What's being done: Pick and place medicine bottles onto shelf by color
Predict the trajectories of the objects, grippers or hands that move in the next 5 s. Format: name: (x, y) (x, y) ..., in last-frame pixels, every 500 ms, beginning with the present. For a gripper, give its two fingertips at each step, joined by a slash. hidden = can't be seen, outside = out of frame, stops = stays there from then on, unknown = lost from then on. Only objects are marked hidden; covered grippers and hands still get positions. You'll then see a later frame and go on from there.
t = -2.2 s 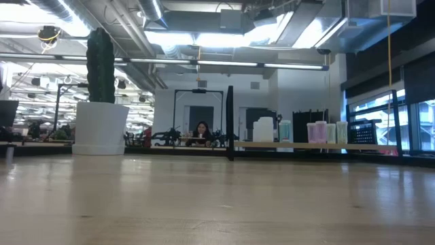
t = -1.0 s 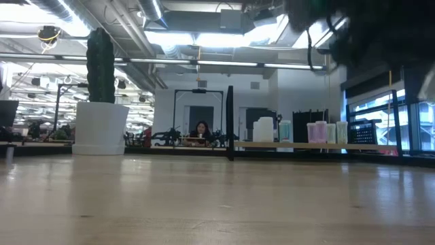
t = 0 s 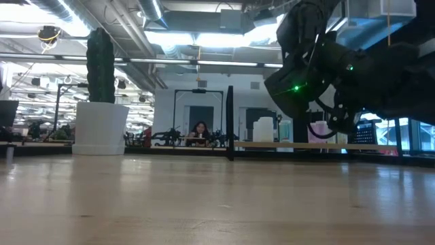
black robot gripper: outside outside outside outside outside outside outside outside (434, 135)/(428, 133) (433, 133)/(429, 131) (416, 125)/(422, 123)

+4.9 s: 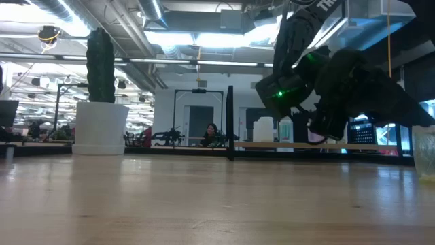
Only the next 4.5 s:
black robot gripper: (428, 126)/(434, 124) (372, 122)/(373, 118) outside outside (415, 85)/(434, 82) (417, 95)/(434, 91) (419, 108)/(434, 102) (416, 120)/(434, 117) (409, 128)/(432, 128) (408, 136)/(432, 138)

